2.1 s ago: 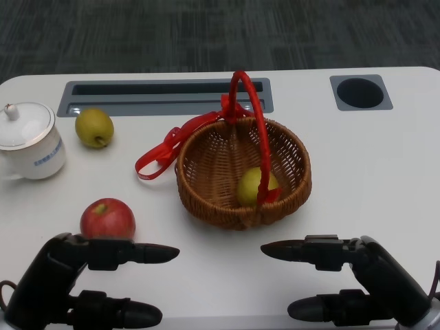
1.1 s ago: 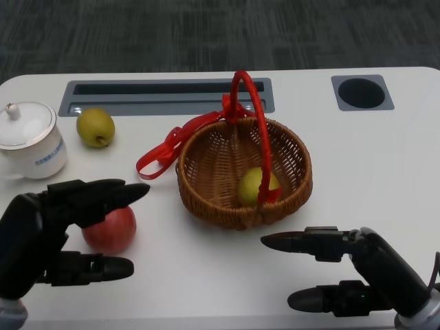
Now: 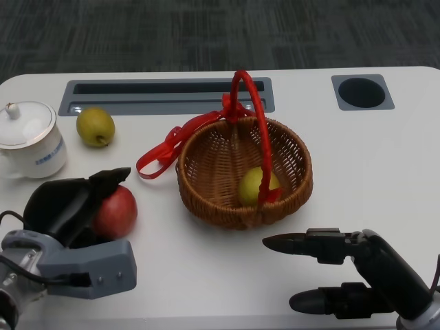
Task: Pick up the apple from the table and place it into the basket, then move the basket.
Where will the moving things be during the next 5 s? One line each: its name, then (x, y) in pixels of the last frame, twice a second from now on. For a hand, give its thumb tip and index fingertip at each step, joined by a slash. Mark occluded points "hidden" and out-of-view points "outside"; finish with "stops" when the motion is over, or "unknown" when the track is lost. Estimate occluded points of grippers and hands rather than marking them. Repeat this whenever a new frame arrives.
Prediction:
red apple: (110, 212) (118, 188) (131, 162) (169, 135) (219, 142) (224, 158) (219, 172) (216, 180) (217, 186) (218, 192) (219, 194)
wicker basket with red handle: (244, 171) (244, 171) (244, 171) (244, 171) (244, 171) (243, 171) (240, 171) (240, 171) (239, 175) (239, 179) (240, 180)
left robot hand: (114, 243)/(131, 170) (131, 222)/(133, 142) (151, 199)/(142, 112) (186, 178)/(185, 83) (228, 184)/(244, 96) (229, 193)/(248, 110) (214, 201)/(239, 109) (194, 221)/(220, 127) (163, 239)/(180, 151) (132, 257)/(141, 175) (122, 266)/(128, 187)
right robot hand: (290, 302)/(263, 241) (289, 303)/(262, 242) (288, 303)/(261, 243) (287, 301)/(260, 242) (294, 298)/(268, 238) (318, 274)/(293, 214) (335, 231)/(307, 171) (330, 194)/(293, 145) (319, 198)/(279, 152) (308, 201)/(265, 159) (300, 203)/(253, 163)

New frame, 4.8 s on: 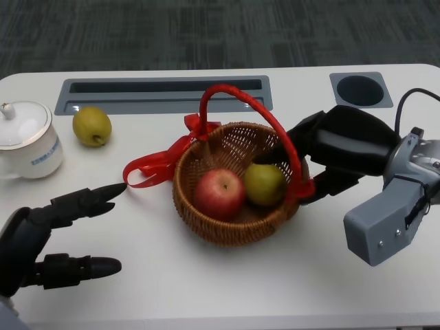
red apple: (219, 195) (219, 194) (219, 193) (213, 192) (222, 185) (248, 169) (300, 141) (329, 128) (352, 119) (361, 117) (361, 117)
wicker basket with red handle: (240, 180) (240, 180) (239, 181) (234, 179) (243, 169) (269, 154) (323, 128) (351, 117) (374, 111) (385, 112) (385, 112)
yellow-green pear: (265, 184) (265, 185) (265, 185) (257, 182) (263, 176) (285, 166) (335, 148) (366, 135) (391, 129) (402, 131) (402, 131)
left robot hand: (121, 265)/(126, 186) (124, 268)/(130, 190) (123, 270)/(131, 193) (126, 272)/(130, 196) (124, 269)/(126, 196) (121, 269)/(122, 196) (118, 279)/(119, 204) (116, 296)/(119, 222) (116, 312)/(120, 239) (121, 316)/(125, 245) (128, 304)/(133, 234)
right robot hand: (298, 201)/(252, 160) (302, 206)/(253, 167) (299, 225)/(248, 193) (285, 226)/(242, 203) (295, 216)/(259, 197) (314, 203)/(283, 185) (343, 184)/(315, 165) (371, 161)/(344, 143) (389, 146)/(362, 125) (392, 143)/(362, 109) (406, 143)/(375, 89)

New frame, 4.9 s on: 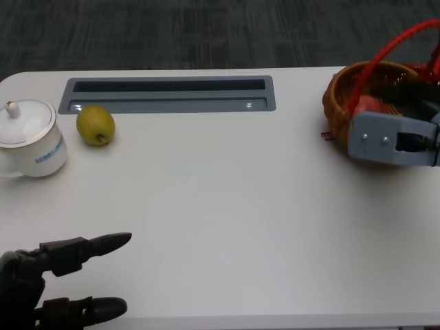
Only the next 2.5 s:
left robot hand: (126, 305)/(131, 235) (136, 295)/(141, 224) (141, 285)/(149, 216) (147, 279)/(156, 209) (152, 281)/(162, 208) (155, 283)/(166, 207)
right robot hand: (401, 144)/(371, 92) (414, 154)/(384, 85) (370, 210)/(352, 128) (319, 265)/(306, 176) (284, 282)/(262, 202) (271, 280)/(244, 208)

